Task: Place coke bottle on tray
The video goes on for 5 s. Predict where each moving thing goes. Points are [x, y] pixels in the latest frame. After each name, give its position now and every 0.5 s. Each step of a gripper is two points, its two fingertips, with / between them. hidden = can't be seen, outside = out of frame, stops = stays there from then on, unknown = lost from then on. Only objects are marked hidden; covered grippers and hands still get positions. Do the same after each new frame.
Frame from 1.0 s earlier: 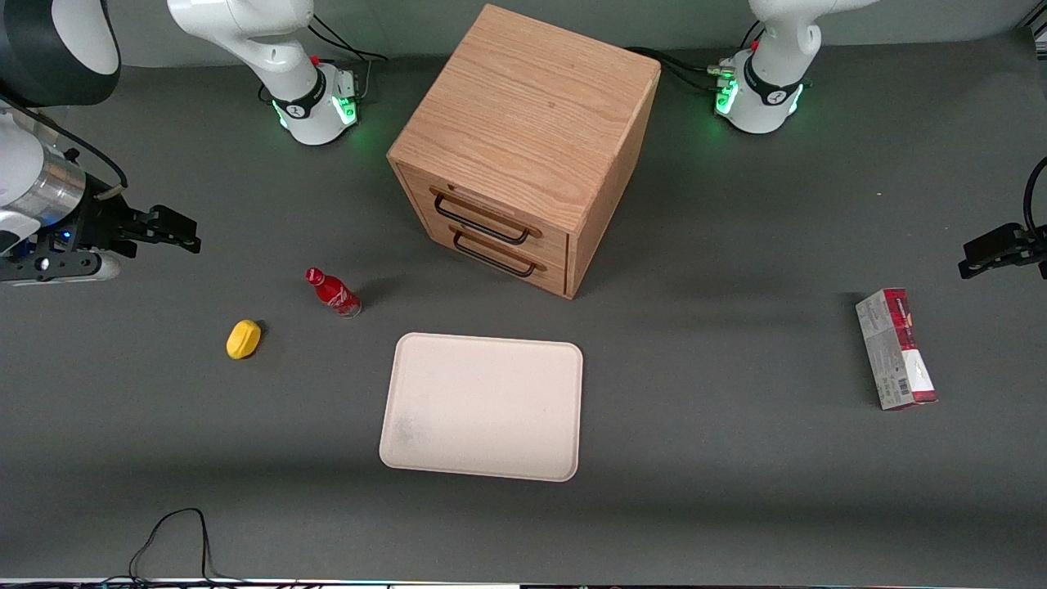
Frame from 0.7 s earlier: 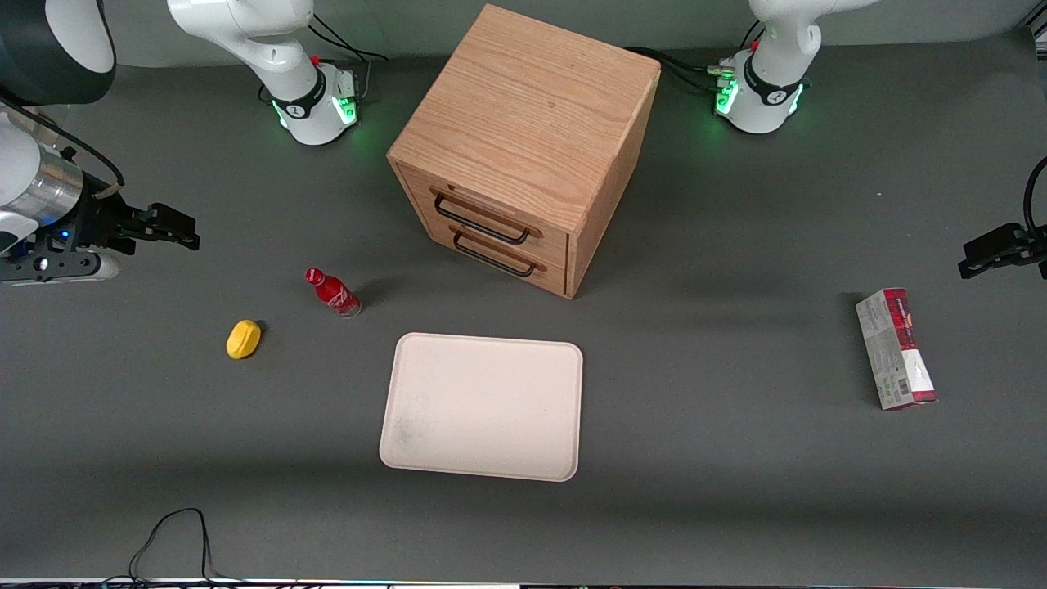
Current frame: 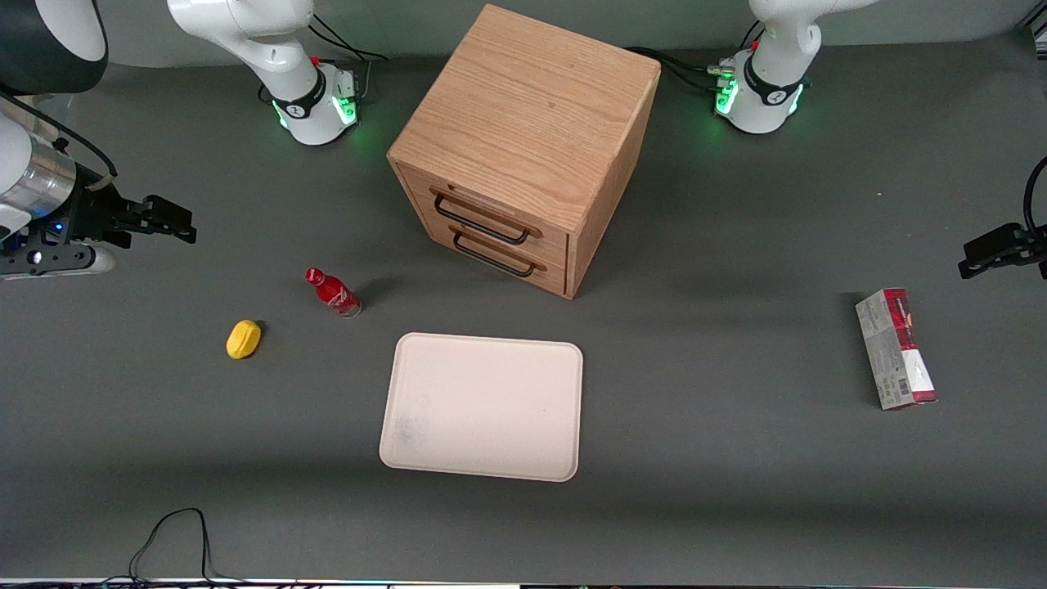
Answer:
gripper: [133, 243]/[193, 238] [140, 241]/[200, 236] [220, 214]/[281, 211] [220, 212]/[278, 209] [263, 253]/[313, 251] [280, 266]/[327, 265] [289, 272]/[334, 271] [295, 278]/[339, 277] [301, 279]/[337, 279] [313, 281]/[327, 281] [304, 274]/[319, 273]

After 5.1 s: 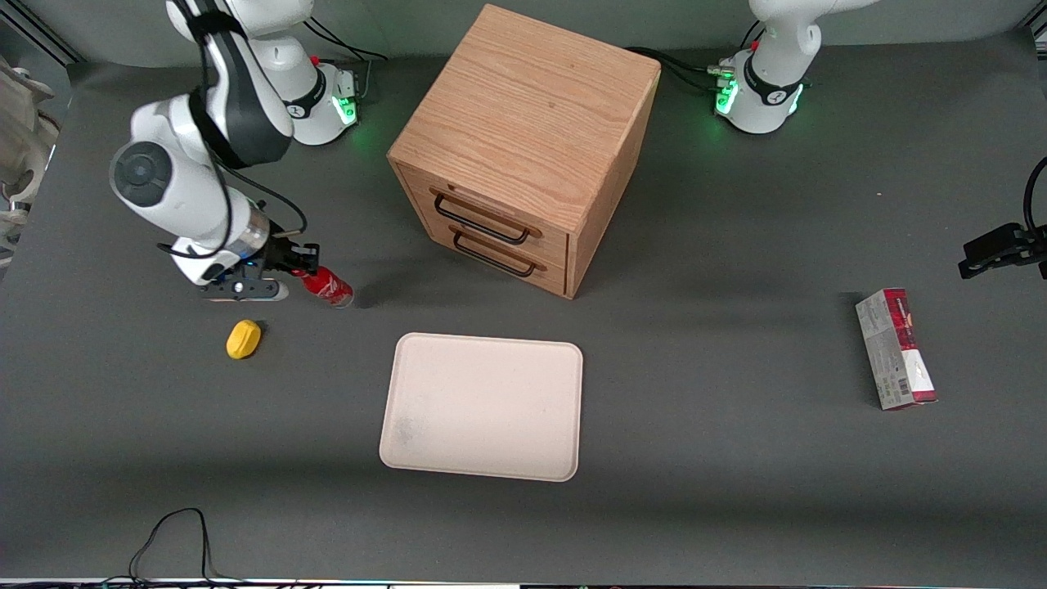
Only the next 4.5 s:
red coke bottle: [324, 283] [282, 279] [304, 330] [370, 389] [400, 415] [395, 419] stops
gripper: [298, 271]/[314, 271] [236, 250]/[255, 250] [257, 320]/[277, 321] [357, 387]/[374, 391] [374, 408]/[390, 412] [373, 412]/[393, 416] [357, 410]/[404, 421] [352, 405]/[401, 416] [310, 358]/[364, 364] [220, 258]/[277, 253]

